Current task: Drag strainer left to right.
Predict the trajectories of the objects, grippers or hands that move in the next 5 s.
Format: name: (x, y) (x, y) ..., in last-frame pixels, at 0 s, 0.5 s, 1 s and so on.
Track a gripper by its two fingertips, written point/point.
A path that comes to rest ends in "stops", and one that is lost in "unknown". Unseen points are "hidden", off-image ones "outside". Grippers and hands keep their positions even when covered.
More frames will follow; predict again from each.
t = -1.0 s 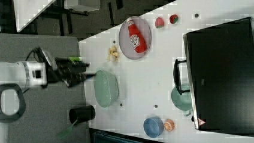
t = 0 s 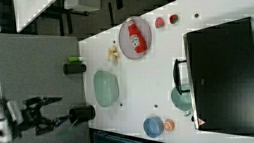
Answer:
green oval strainer: (106, 88) (106, 88) (106, 88) (106, 88) (108, 87) (109, 86) (111, 87) (116, 86) (124, 85) (135, 84) (142, 83)
black robot gripper: (62, 98)/(72, 115) (86, 89)/(91, 102) (86, 89)/(91, 102) (96, 85)/(98, 99) (104, 83)/(106, 96) (112, 81)/(114, 94) (115, 81)/(117, 96) (121, 80)/(123, 95) (131, 78)/(133, 94) (142, 77)/(144, 94) (150, 76)/(152, 94)

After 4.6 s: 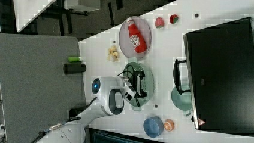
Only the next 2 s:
green oval strainer: (138, 84) (144, 83) (150, 81) (153, 81) (153, 81)
black robot gripper: (145, 77)/(147, 94) (152, 76)/(154, 93) (159, 76)/(161, 93) (146, 76)/(149, 93) (108, 76)/(113, 94)

